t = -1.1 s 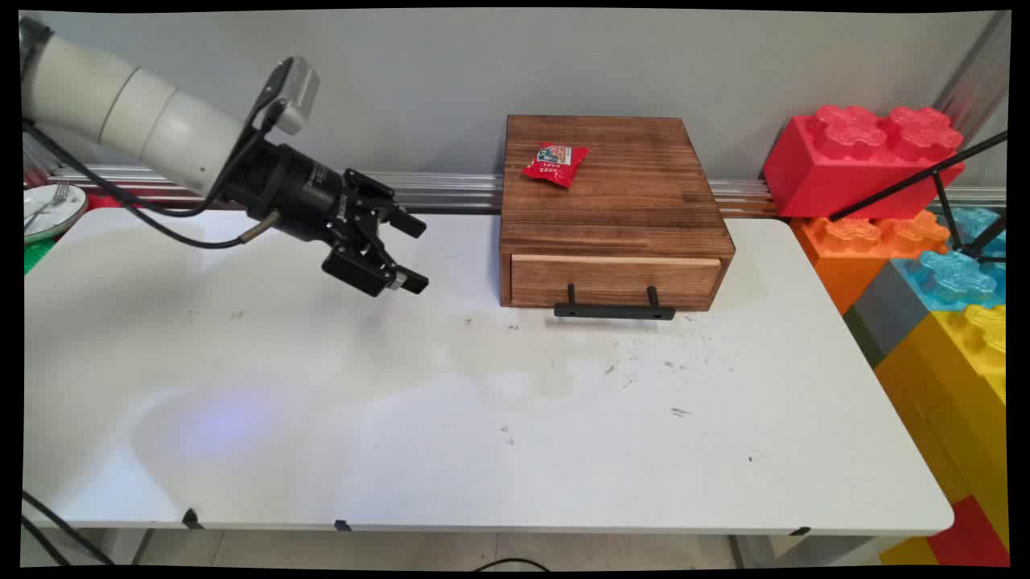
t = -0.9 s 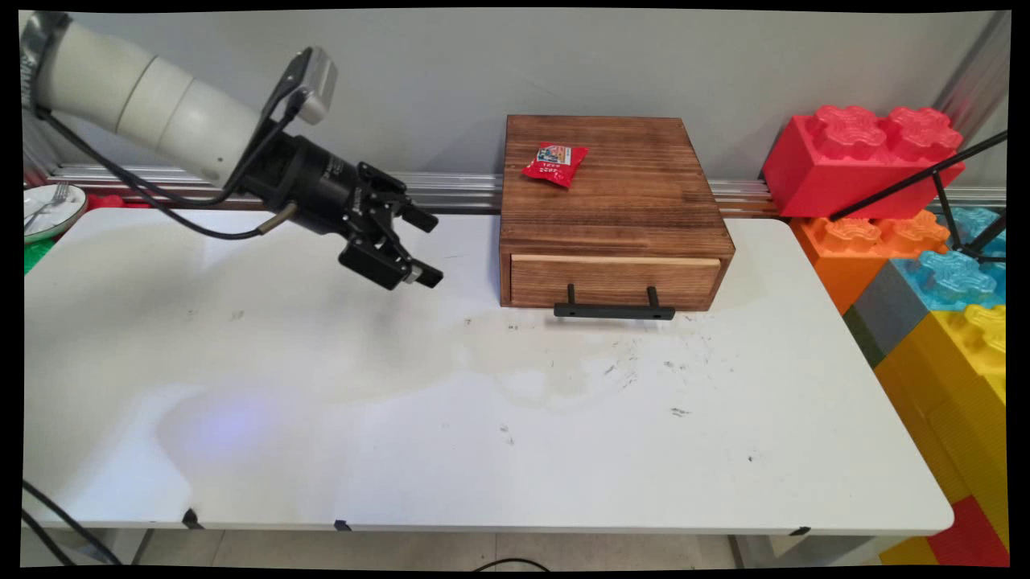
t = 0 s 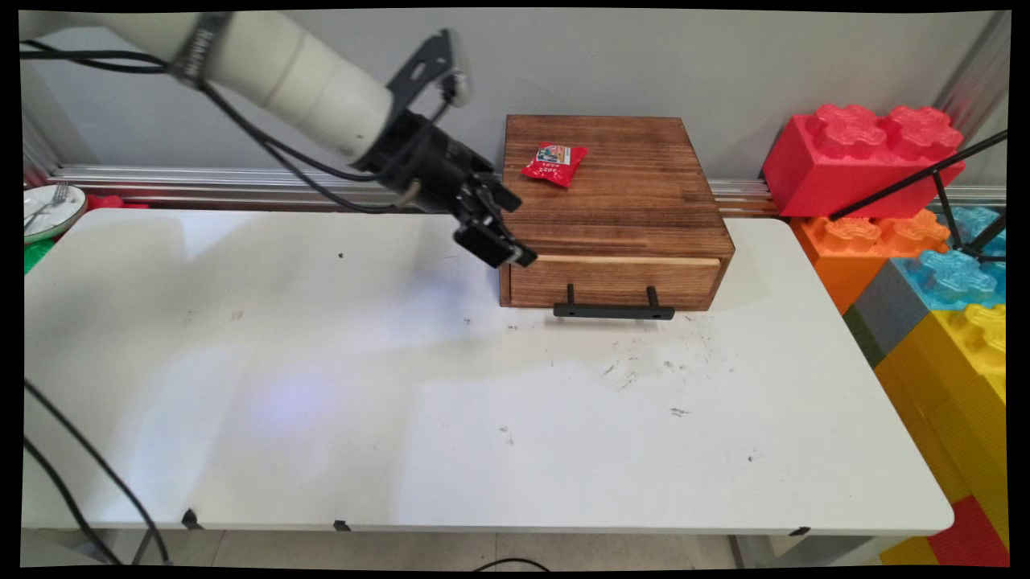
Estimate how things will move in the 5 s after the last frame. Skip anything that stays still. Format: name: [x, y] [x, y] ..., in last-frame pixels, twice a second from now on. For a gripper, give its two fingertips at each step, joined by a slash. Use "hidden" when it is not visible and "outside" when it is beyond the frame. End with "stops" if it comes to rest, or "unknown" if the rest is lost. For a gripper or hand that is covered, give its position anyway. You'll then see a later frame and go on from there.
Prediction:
wooden drawer with black handle: [605, 228] [605, 228] [605, 228] [605, 228] [605, 228] [605, 229] [607, 235] [611, 253] [615, 273] [620, 295] [624, 314]
black robot gripper: [518, 204]/[533, 257] [559, 228]/[570, 284] [584, 257]/[590, 312] [596, 276]/[601, 331] [605, 294]/[612, 349] [609, 304]/[616, 359] [612, 314]/[620, 370] [616, 336]/[624, 396] [622, 362]/[630, 423] [624, 391]/[634, 455] [621, 415]/[631, 484]

